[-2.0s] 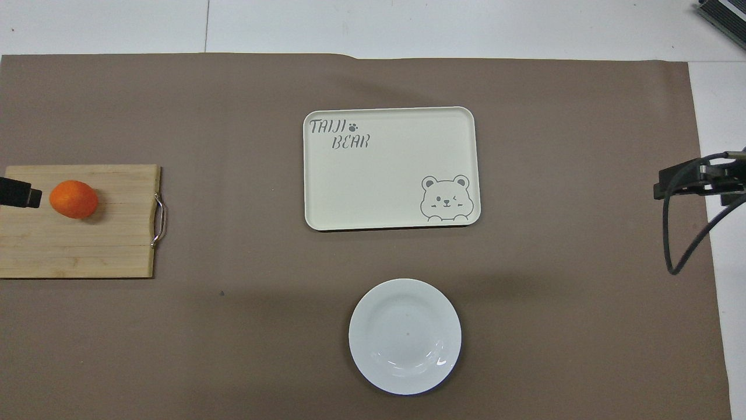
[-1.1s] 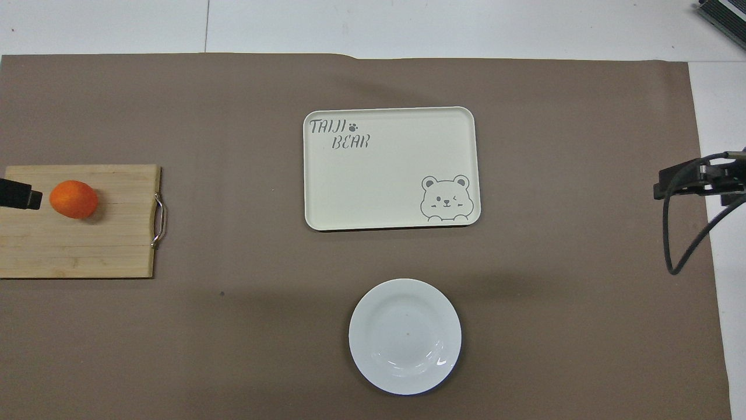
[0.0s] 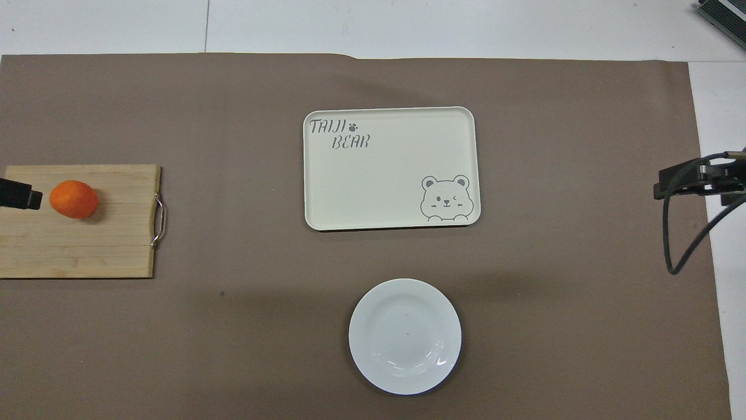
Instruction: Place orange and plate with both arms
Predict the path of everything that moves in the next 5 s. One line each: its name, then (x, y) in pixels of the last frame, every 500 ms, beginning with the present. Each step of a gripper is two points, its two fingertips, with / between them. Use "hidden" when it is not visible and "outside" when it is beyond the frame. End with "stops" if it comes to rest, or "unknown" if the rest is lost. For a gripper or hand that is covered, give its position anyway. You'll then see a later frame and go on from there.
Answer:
robot's left gripper: (34, 197)/outside (34, 197)/outside (34, 197)/outside (34, 197)/outside (33, 191)/outside (36, 173)/outside (60, 174)/(6, 162) (86, 172)/(39, 162) (91, 184)/(47, 175) (94, 195)/(52, 190) (90, 193)/(55, 189)

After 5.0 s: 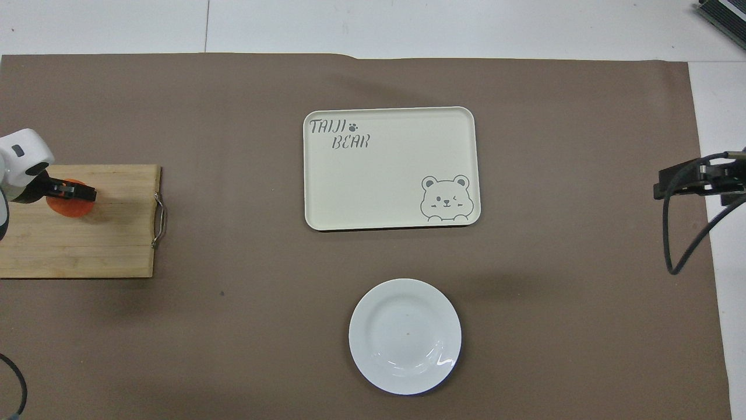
orange: (70, 198) (66, 189) (181, 194) (242, 217) hidden hidden hidden hidden (402, 333) stops
robot's left gripper: (89, 193)/(54, 188) (108, 187)/(71, 177) (212, 192)/(175, 184) (312, 233)/(274, 227) (391, 290)/(355, 284) (414, 322)/(379, 314) (424, 328)/(382, 321) (417, 302)/(371, 296) (329, 207)/(280, 204) (186, 161)/(131, 153) (59, 169)/outside
robot's right gripper: (723, 198)/(659, 192) (723, 198)/(659, 192) (723, 198)/(659, 192) (725, 203)/(662, 196) (730, 205)/(667, 198) (732, 208)/(669, 200) (732, 209)/(669, 201) (731, 215)/(669, 207) (684, 222)/(626, 216) (549, 264)/(507, 256) (498, 313)/(464, 303)

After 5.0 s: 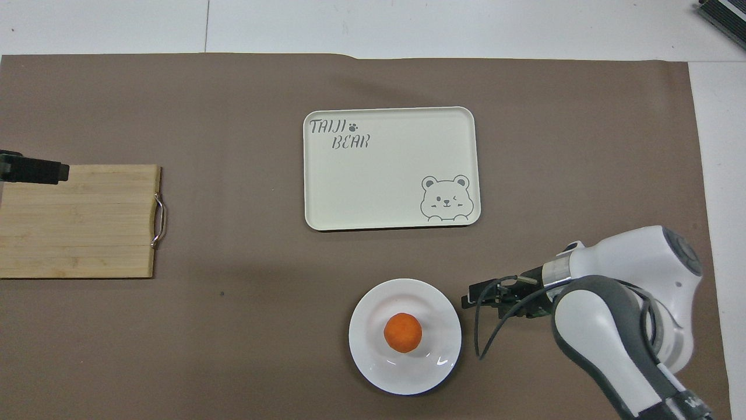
orange: (402, 333) (402, 333) (410, 330) (428, 315) (402, 263) (409, 188) (401, 148) (388, 140) stops
white plate: (404, 336) (404, 336) (407, 334) (405, 324) (419, 271) (427, 210) (415, 168) (395, 161) stops
robot's left gripper: (56, 170)/outside (41, 181)/outside stops
robot's right gripper: (496, 315)/(462, 305) (468, 343)/(437, 336) (451, 350)/(443, 348) (445, 342)/(441, 341) (462, 284)/(459, 282) (473, 215)/(472, 214) (454, 172)/(452, 171) (435, 181)/(430, 177) (469, 174)/(450, 158) (520, 164)/(488, 155) (615, 173)/(574, 173)

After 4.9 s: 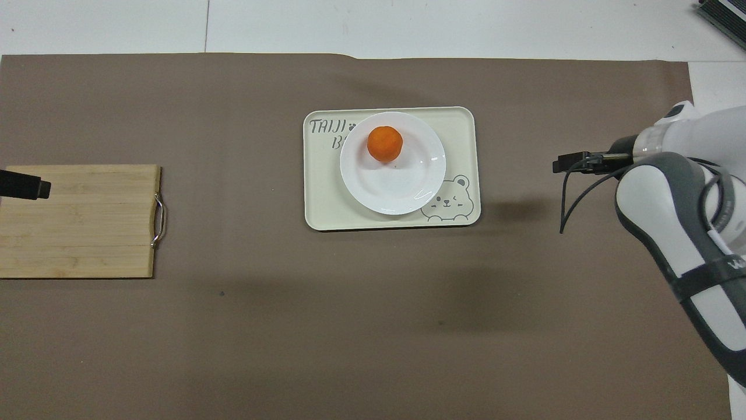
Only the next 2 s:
robot's right gripper: (602, 171)/(563, 170) (715, 198)/(659, 197) outside/(704, 208) outside/(694, 209) outside/(694, 209)

